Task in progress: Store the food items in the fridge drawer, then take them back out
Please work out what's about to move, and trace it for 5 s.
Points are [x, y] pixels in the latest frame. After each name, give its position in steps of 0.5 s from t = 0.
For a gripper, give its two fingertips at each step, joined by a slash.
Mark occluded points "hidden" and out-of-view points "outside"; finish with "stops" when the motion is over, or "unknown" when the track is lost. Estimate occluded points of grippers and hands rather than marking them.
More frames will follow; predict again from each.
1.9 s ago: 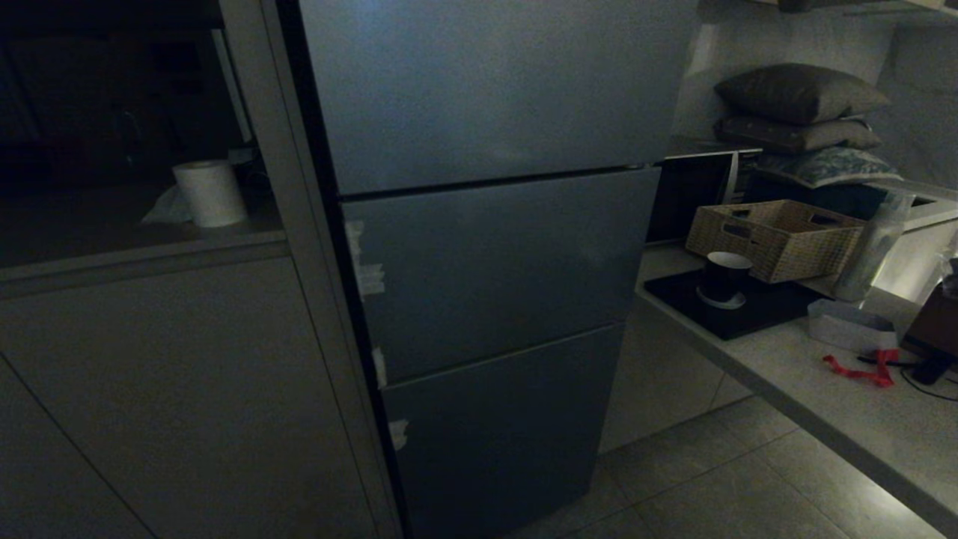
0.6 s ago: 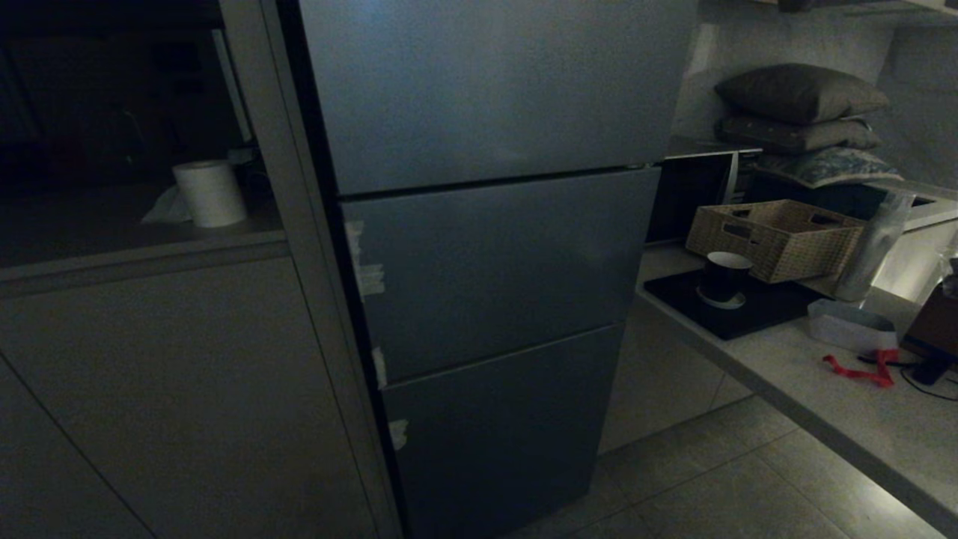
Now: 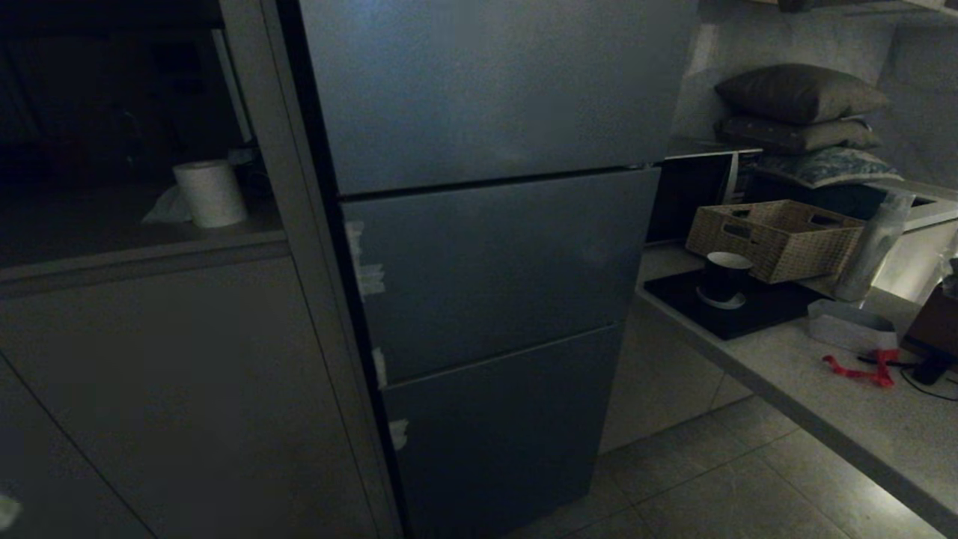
robot's left gripper: outside [154, 315]/[156, 312] [226, 271]/[226, 268] [270, 256]/[270, 254] [297, 257]/[298, 255] [318, 253]/[318, 252] [322, 245]/[322, 243] [335, 239]/[335, 237] [346, 243]/[346, 241] [364, 252]/[364, 250] [366, 262]/[366, 260]

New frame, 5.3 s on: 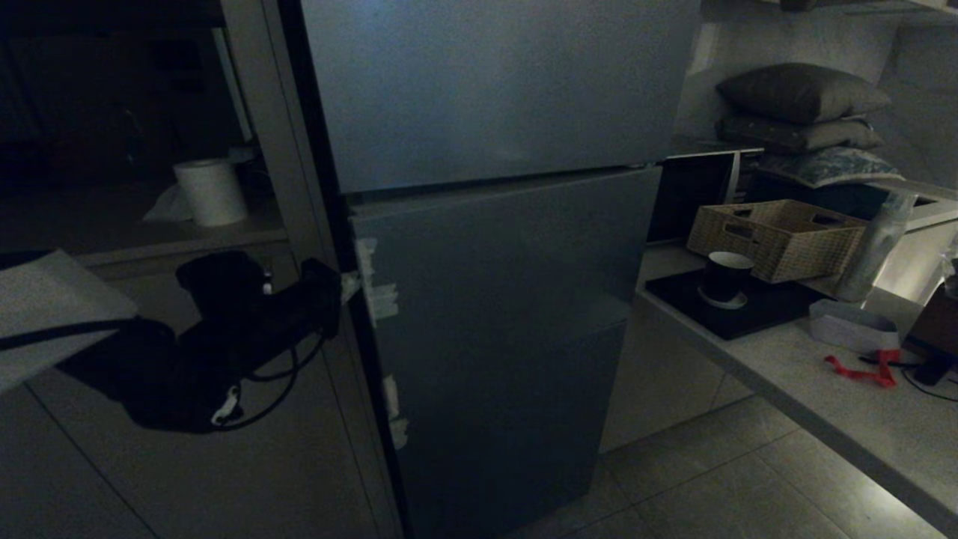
gray fridge door with white tape: [512, 286] [606, 326] [699, 367] [782, 343] [793, 338] [787, 341] stops
robot's left gripper: [369, 275]/[370, 274] [385, 330]/[385, 328] [323, 324]/[323, 322] [247, 392]/[249, 392] [191, 446]/[194, 447] [90, 501]/[94, 501] outside outside outside outside outside

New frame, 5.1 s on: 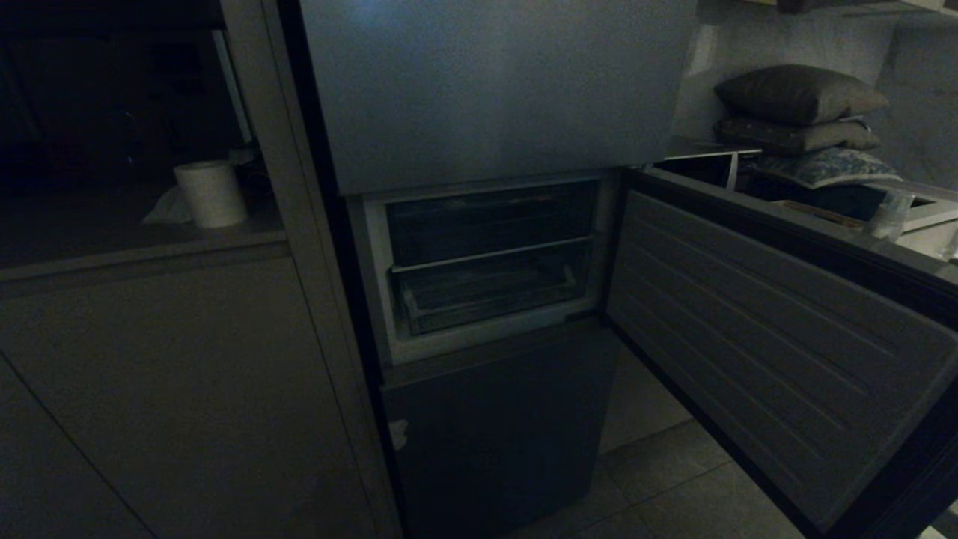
gray fridge door with white tape: [781, 343] [781, 343] [781, 343] [781, 343] [803, 350] [831, 356] [842, 364] [847, 372] [859, 370] [871, 364] [890, 379]
clear plastic fridge drawer: [494, 287] [494, 287] [494, 287] [494, 287] [517, 287] [549, 287] [560, 301] [563, 316] [589, 321] [611, 322] [653, 330]

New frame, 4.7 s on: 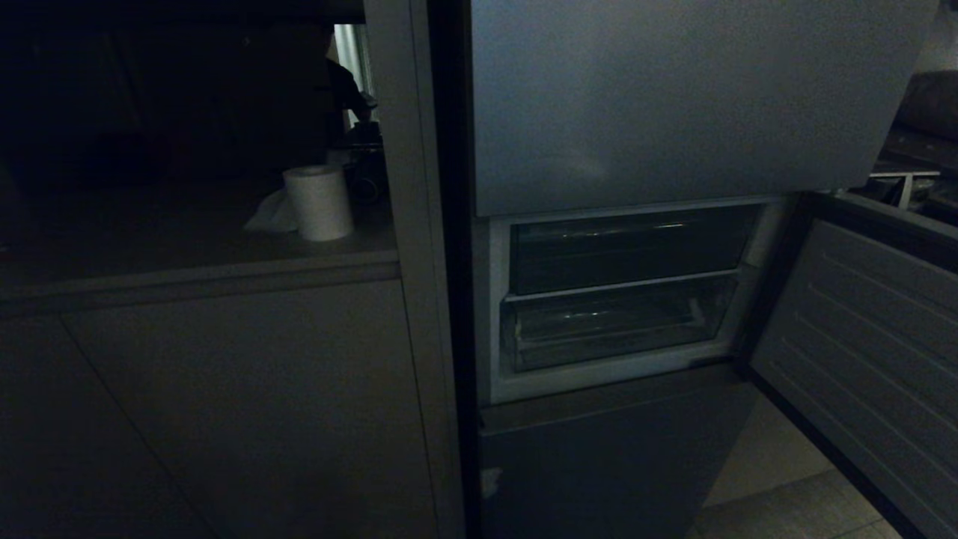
gray fridge door with white tape: [874, 362] [898, 388] [921, 413] [943, 437] stops
clear plastic fridge drawer: [617, 322] [671, 334] [725, 345] [775, 356] stops
robot's right gripper: outside outside outside outside outside [811, 456]/[812, 455] [704, 395]/[705, 395] [670, 384]/[690, 380] [642, 374]/[688, 369] [644, 366]/[702, 362] [639, 368]/[700, 363]

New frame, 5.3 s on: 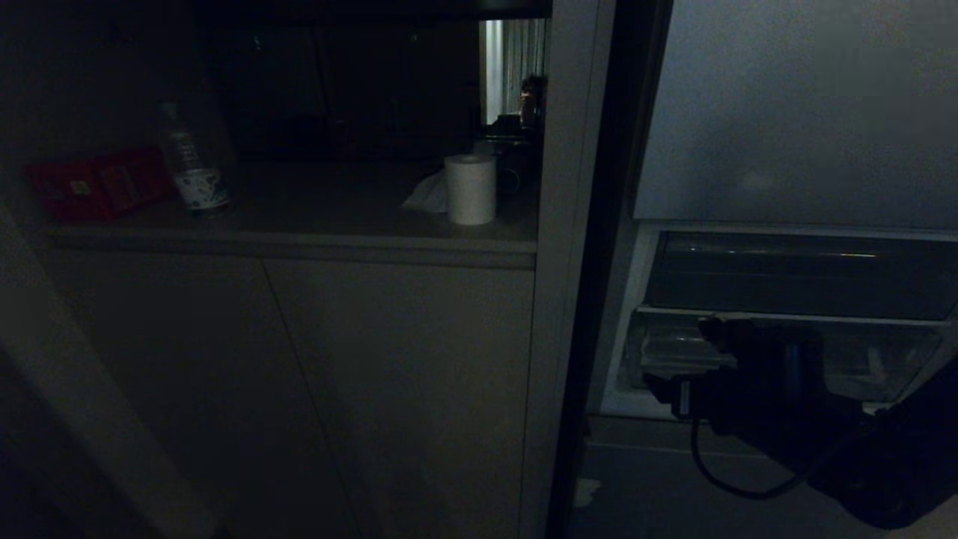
robot's right gripper: [641, 371]/[705, 367] [644, 369]/[710, 367] [641, 368]/[707, 366] [644, 360]/[711, 359] [630, 345]/[696, 345] [619, 348]/[683, 354] [609, 344]/[669, 350] [618, 340]/[650, 344] [642, 346]/[643, 347] [639, 340]/[640, 340] [631, 343]/[656, 345]

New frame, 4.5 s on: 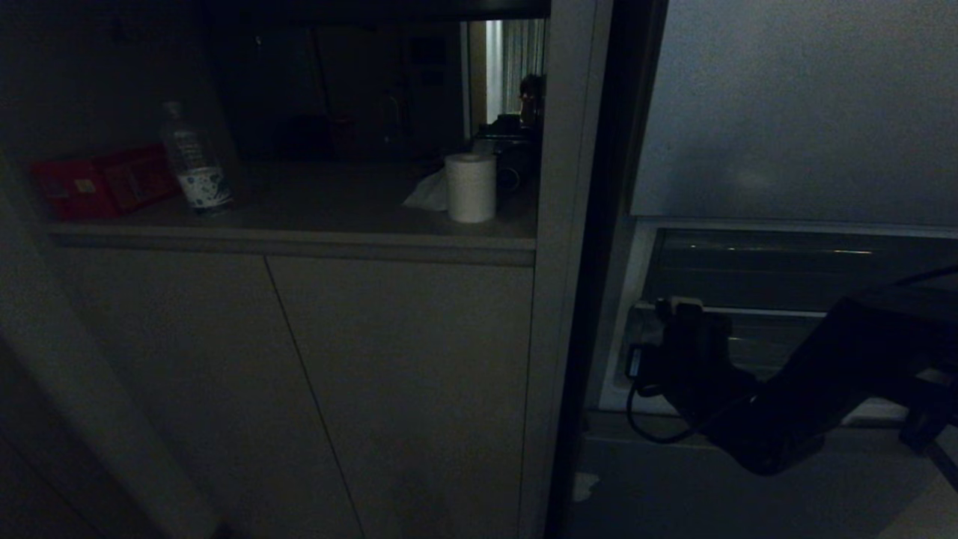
clear plastic fridge drawer: [775, 356] [775, 356] [775, 356] [775, 356] [775, 356] [775, 356] [775, 356] [776, 357] [789, 373] [802, 392] [802, 392]
robot's right gripper: [639, 340]/[641, 340] [632, 343]/[655, 345] [626, 339]/[673, 345] [622, 337]/[677, 344] [620, 333]/[677, 340] [626, 332]/[663, 337] [636, 336]/[638, 336] [638, 341]/[639, 341] [658, 366]/[660, 366] [669, 399]/[703, 400] [695, 407]/[738, 409]

